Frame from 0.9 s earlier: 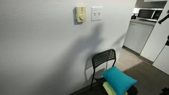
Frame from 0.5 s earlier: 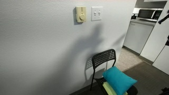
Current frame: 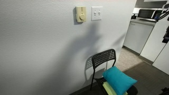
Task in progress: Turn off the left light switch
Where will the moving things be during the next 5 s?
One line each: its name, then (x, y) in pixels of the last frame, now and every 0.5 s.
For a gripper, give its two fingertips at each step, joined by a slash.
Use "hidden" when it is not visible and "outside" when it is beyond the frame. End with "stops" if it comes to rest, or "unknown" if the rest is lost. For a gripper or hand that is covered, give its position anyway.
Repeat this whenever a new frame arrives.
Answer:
gripper: (165, 38)/(165, 43) (147, 28)/(149, 35) (138, 25)/(141, 32) (135, 25)/(140, 32) (123, 21)/(129, 28) (108, 15)/(113, 22) (105, 13)/(110, 21) (101, 12)/(105, 21) (96, 13)/(100, 21) (95, 11)/(98, 20) (95, 12)/(99, 20)

